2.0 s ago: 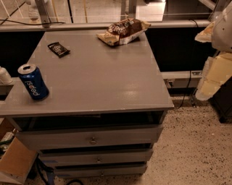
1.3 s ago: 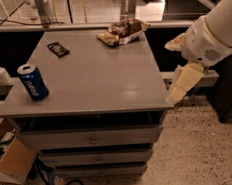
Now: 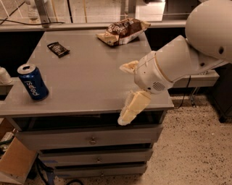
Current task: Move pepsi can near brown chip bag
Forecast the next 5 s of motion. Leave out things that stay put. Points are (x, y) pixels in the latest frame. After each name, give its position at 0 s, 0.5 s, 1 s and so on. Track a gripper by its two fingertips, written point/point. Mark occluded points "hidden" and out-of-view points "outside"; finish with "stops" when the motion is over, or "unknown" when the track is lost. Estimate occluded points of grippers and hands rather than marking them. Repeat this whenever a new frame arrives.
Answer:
blue pepsi can: (33, 82) (33, 82) (33, 82) (33, 82) (33, 82) (33, 82) (33, 82) (29, 85) (28, 84) (30, 82) (46, 79)
robot gripper: (122, 122)/(121, 68) (104, 119)/(107, 68) (86, 115)/(92, 70) (66, 116)/(75, 73) (48, 115)/(59, 73) (32, 112)/(45, 71) (19, 108)/(33, 68) (14, 100)/(26, 72) (15, 95)/(25, 73) (18, 91)/(27, 72) (34, 87)/(42, 70)

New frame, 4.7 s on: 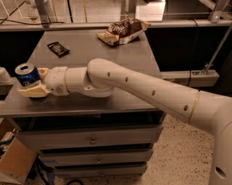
blue pepsi can: (31, 82) (53, 78) (75, 74) (88, 75) (92, 74) (92, 69) (97, 57) (102, 44) (105, 35) (115, 34) (124, 37)
robot gripper: (19, 90)/(28, 72) (42, 86)/(50, 69) (65, 82)/(72, 65) (78, 82)/(85, 66) (81, 80)/(88, 65) (82, 75)/(89, 60) (87, 62)/(94, 48) (92, 49)/(99, 37) (96, 39)/(103, 28) (107, 39)/(113, 27) (115, 41)/(122, 30)

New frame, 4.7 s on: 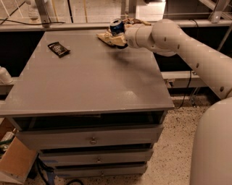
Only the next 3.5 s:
blue pepsi can: (119, 34) (124, 38) (124, 39) (122, 40) (121, 40) (119, 41) stops
robot gripper: (110, 39)/(117, 27) (115, 42)/(122, 31) (115, 43)/(122, 33) (113, 44)/(122, 33) (106, 50)/(124, 33) (102, 55)/(128, 32) (106, 52)/(134, 28) (115, 51)/(143, 24)

